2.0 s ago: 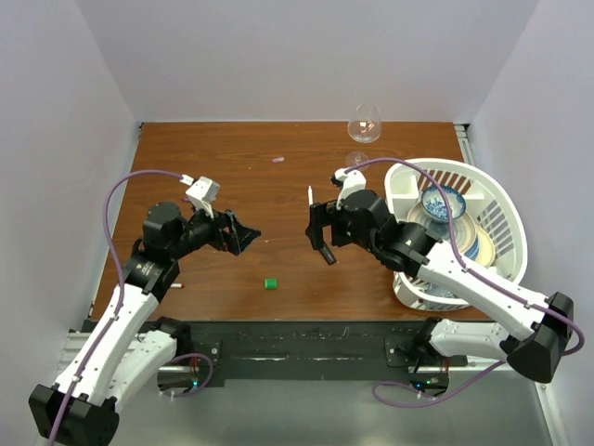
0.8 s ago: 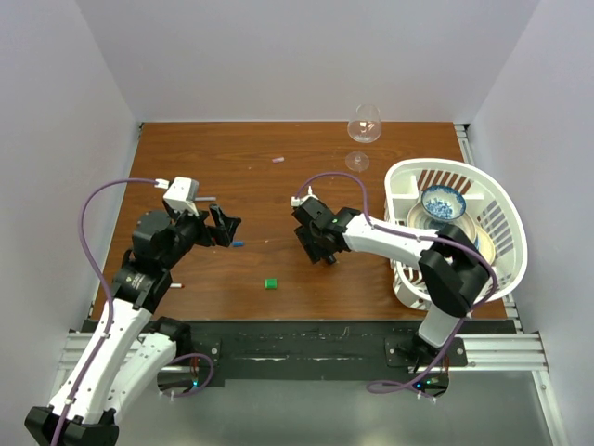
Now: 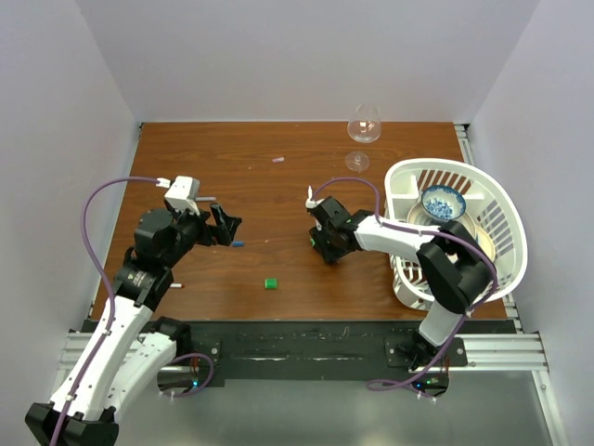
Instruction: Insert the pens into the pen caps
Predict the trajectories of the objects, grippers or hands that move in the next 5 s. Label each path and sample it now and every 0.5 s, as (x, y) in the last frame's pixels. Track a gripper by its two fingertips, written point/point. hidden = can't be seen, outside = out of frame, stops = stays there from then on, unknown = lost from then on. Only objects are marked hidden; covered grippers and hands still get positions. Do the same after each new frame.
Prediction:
black highlighter with green tip: (321, 249) (322, 249) (308, 242) (287, 234) (284, 232) (285, 231) (287, 238) (288, 240) (292, 239) (309, 233) (322, 232)
robot's left gripper: (210, 213)/(239, 218) (222, 219)/(247, 219) (244, 225)/(261, 221) (262, 224)/(278, 222) (272, 232)/(286, 230) (285, 228)/(285, 228) (289, 232)/(290, 232) (288, 235)/(288, 236) (288, 230)/(289, 235) (254, 224)/(268, 214) (256, 265)/(267, 246)
robot's right gripper: (325, 259)/(334, 255) (325, 259)/(331, 256) (312, 251)/(317, 249) (290, 248)/(295, 246) (285, 247)/(291, 245) (281, 251)/(293, 246) (282, 253)/(289, 246) (281, 254)/(283, 250) (283, 255)/(285, 253) (303, 248)/(305, 246) (315, 247)/(318, 245)

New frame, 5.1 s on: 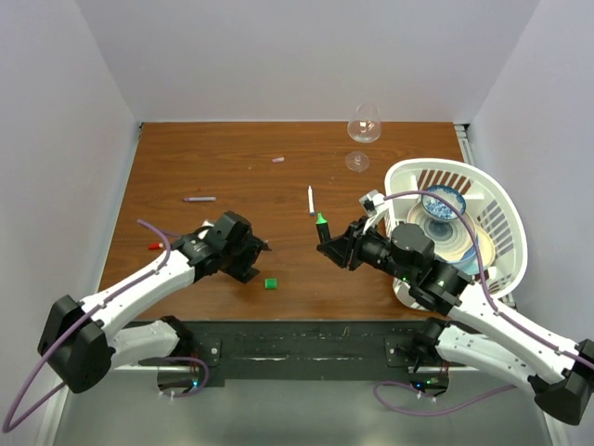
black highlighter with green tip: (324, 232) (332, 232) (335, 230) (337, 230) (340, 231) (341, 232) (342, 232) (338, 234) (321, 241) (293, 253) (285, 249)
green cap: (270, 283) (270, 283) (270, 283) (271, 281) (271, 280) (272, 280) (271, 282) (271, 272) (273, 236) (267, 215) (271, 220)
robot's left gripper: (258, 269)/(268, 249) (266, 288)/(275, 268) (268, 290)/(276, 271) (266, 284)/(274, 266) (265, 283)/(273, 266) (264, 288)/(274, 273) (264, 289)/(272, 278) (266, 287)/(271, 280) (268, 233)/(273, 227) (262, 213)/(268, 208) (267, 219)/(273, 214)
robot's right gripper: (318, 246)/(321, 244) (327, 246)/(330, 244) (330, 244)/(333, 242) (331, 243)/(334, 241) (333, 244)/(337, 242) (335, 245)/(338, 243) (337, 243)/(340, 242) (336, 245)/(339, 243) (316, 255)/(319, 253) (290, 267)/(292, 265) (284, 264)/(287, 262)

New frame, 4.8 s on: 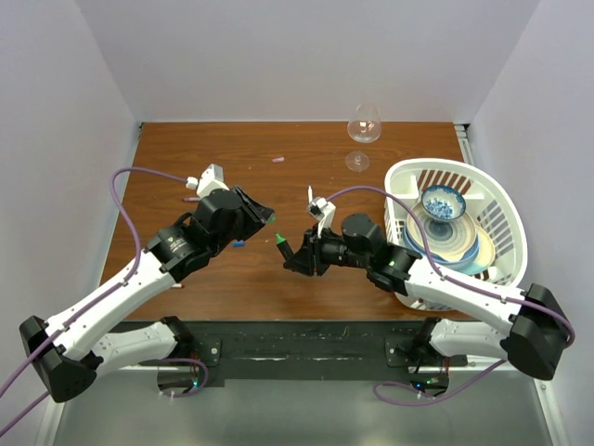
black highlighter with green tip: (286, 251) (282, 246) (283, 247) (280, 250) (277, 248) (274, 245) (274, 242) (275, 239) (275, 240) (276, 243) (278, 247)
green cap: (270, 217) (272, 227) (267, 225) (266, 225) (265, 227) (266, 229) (267, 228) (268, 224) (268, 226) (271, 229) (273, 232)
robot's left gripper: (265, 216)/(271, 211) (268, 225)/(275, 220) (261, 223)/(268, 218) (260, 224)/(267, 219) (261, 225)/(268, 220) (262, 229)/(268, 224) (260, 231)/(270, 225) (251, 217)/(270, 215) (252, 200)/(270, 210) (264, 203)/(276, 214) (275, 209)/(280, 215)
robot's right gripper: (285, 265)/(287, 263) (281, 260)/(284, 258) (282, 261)/(284, 259) (279, 264)/(281, 262) (276, 263)/(279, 262) (274, 258)/(277, 256) (273, 255)/(276, 253) (274, 251)/(277, 249) (272, 256)/(273, 253) stops

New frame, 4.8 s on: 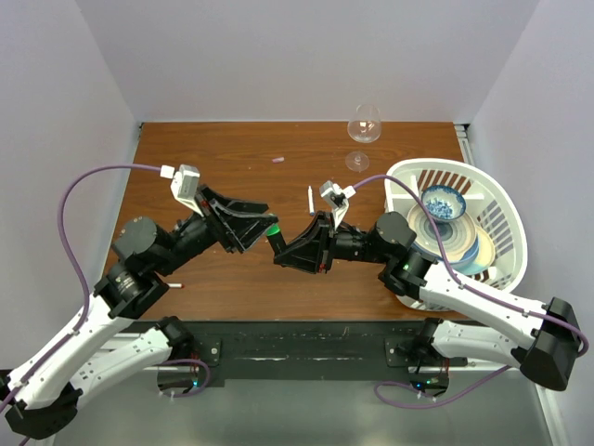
black highlighter with green tip: (278, 244) (280, 251) (282, 247) (279, 238) (278, 234) (278, 227) (279, 221) (281, 227) (283, 237) (284, 248) (285, 251)
green cap: (272, 230) (276, 236) (273, 233) (271, 224) (268, 220) (267, 213) (267, 206) (271, 212) (277, 223) (282, 233) (286, 236)
robot's left gripper: (269, 205)/(278, 215) (287, 219)/(288, 222) (284, 221)/(284, 224) (282, 212)/(282, 215) (279, 209)/(279, 211) (278, 206)/(279, 207) (277, 197)/(278, 198) (286, 184)/(289, 185) (287, 205)/(290, 205) (285, 231)/(288, 231) (284, 233)/(290, 232)
robot's right gripper: (274, 259)/(274, 256) (275, 265)/(275, 261) (282, 259)/(281, 256) (277, 250)/(277, 247) (275, 244)/(275, 242) (278, 236)/(278, 234) (274, 227)/(274, 226) (281, 222)/(281, 219) (323, 240)/(334, 227) (330, 234)/(346, 225) (336, 232)/(355, 224)

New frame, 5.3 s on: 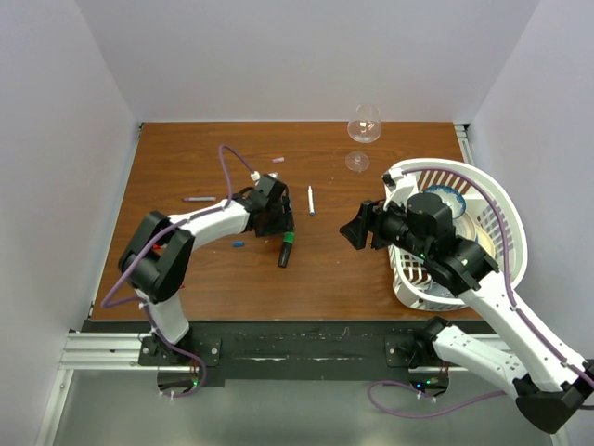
white pen with blue end: (311, 201) (311, 201) (311, 201) (311, 201) (311, 201) (311, 201) (313, 202) (315, 204) hidden (275, 228) (266, 230)
robot's left gripper: (273, 232)/(292, 228) (206, 221)/(224, 205) (146, 249)/(160, 229) (167, 245)/(179, 228) (180, 253)/(195, 239) (189, 234)/(205, 225) (193, 234)/(210, 225) (215, 236)/(232, 229) (235, 223)/(248, 216) (252, 215)/(264, 208) (265, 214)/(269, 212)
robot's right gripper: (341, 228)/(360, 223) (338, 224)/(356, 219) (331, 227)/(346, 222) (324, 210)/(339, 207) (306, 201)/(317, 200) (309, 204)/(317, 203) (313, 206)/(317, 206) (315, 210)/(317, 210) (305, 235)/(308, 234) (280, 238)/(283, 237) (267, 235)/(270, 234)

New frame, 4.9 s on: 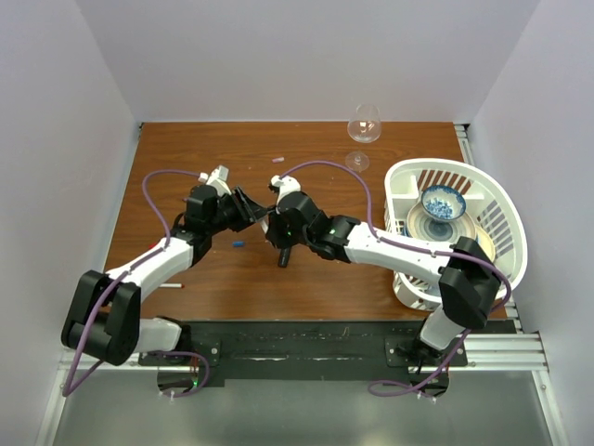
white pen with blue end: (265, 229) (268, 240) (268, 243) (267, 242) (278, 235) (293, 229) (300, 227) (302, 226) (305, 225) stops
robot's left gripper: (263, 214)/(269, 211) (276, 221)/(277, 220) (280, 218)/(280, 218) (277, 216)/(277, 216) (244, 212)/(257, 200) (222, 234)/(229, 214) (228, 247)/(233, 231) (232, 247)/(237, 232) (234, 249)/(237, 240) (236, 248)/(237, 246) (239, 237)/(240, 235)
robot's right gripper: (268, 236)/(270, 235) (267, 248)/(281, 241) (263, 248)/(269, 245) (263, 250)/(263, 250) (274, 247)/(275, 247) (288, 240)/(290, 240) (294, 239)/(296, 238) (297, 237)/(298, 237) (298, 235)/(300, 235) (300, 235)/(301, 235) (302, 246)/(303, 245)

